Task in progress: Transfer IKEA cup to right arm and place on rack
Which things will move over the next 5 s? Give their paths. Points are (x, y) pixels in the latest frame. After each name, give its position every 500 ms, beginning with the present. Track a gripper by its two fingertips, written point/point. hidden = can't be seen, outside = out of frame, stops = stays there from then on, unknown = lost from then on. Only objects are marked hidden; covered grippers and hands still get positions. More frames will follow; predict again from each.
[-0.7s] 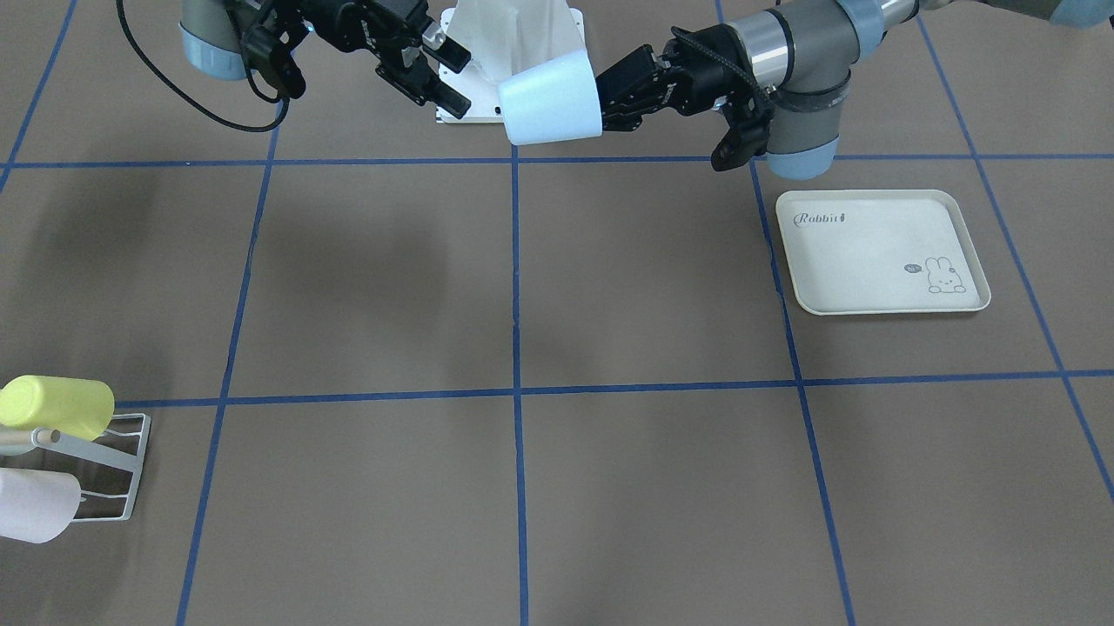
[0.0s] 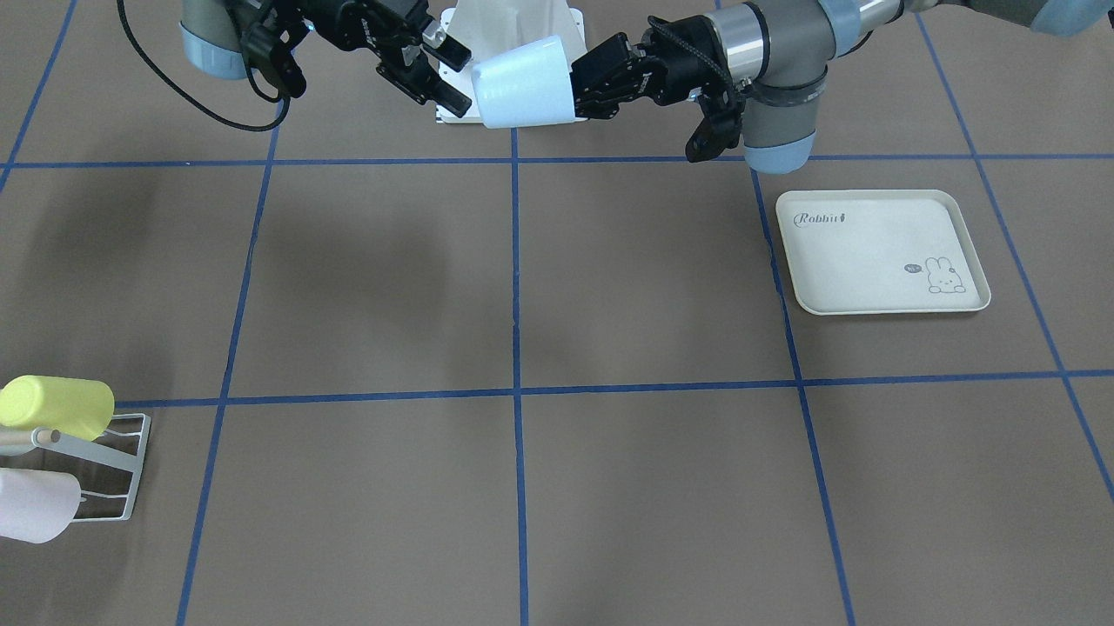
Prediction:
light blue cup: (524, 83) (511, 79) (497, 74) (468, 93) (413, 151) (358, 210) (327, 242) hidden hidden hidden hidden
robot's left gripper: (529, 105)/(529, 104) (508, 101)/(508, 100) (498, 94)/(498, 93) (497, 97)/(497, 89) (518, 120)/(515, 77) (578, 182)/(569, 135) (617, 210)/(603, 165) (631, 212)/(618, 167) stops
robot's right gripper: (470, 68)/(469, 112) (469, 65)/(470, 109) (472, 74)/(473, 110) (473, 81)/(476, 109) (465, 86)/(469, 114) (381, 166)/(373, 195) (209, 293)/(168, 310) outside outside outside outside

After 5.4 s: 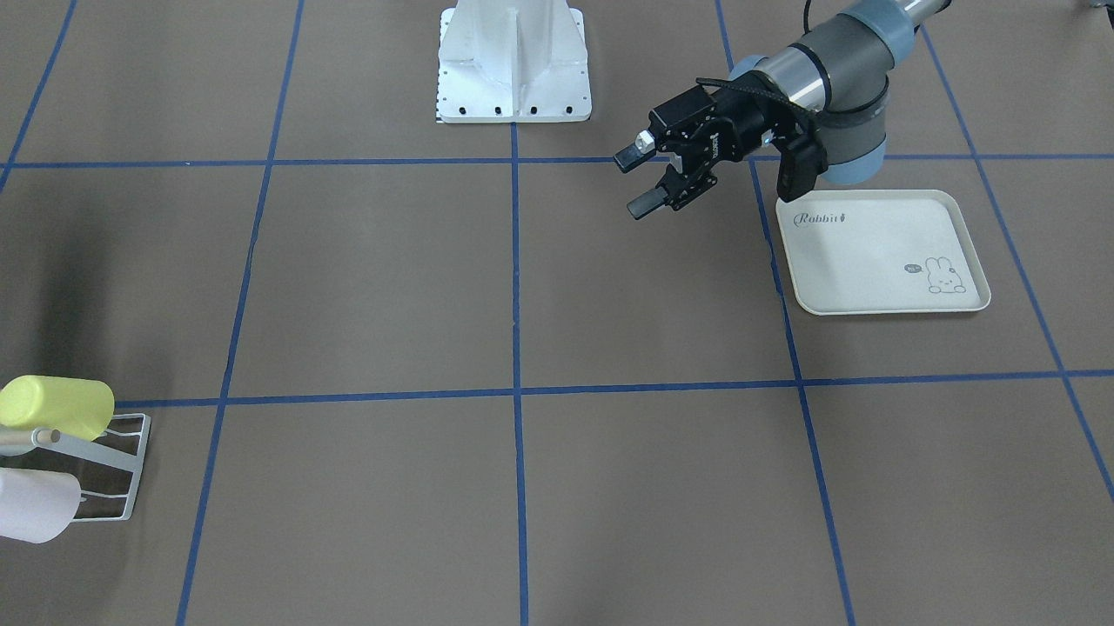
robot's left gripper: (630, 213)/(617, 168) (628, 214)/(615, 171) (627, 215)/(614, 172) (628, 216)/(615, 173) (681, 263)/(646, 220) (942, 310)/(871, 280) outside/(1055, 263) outside/(1088, 244) outside/(1091, 235) outside/(1072, 230) outside/(1077, 224)

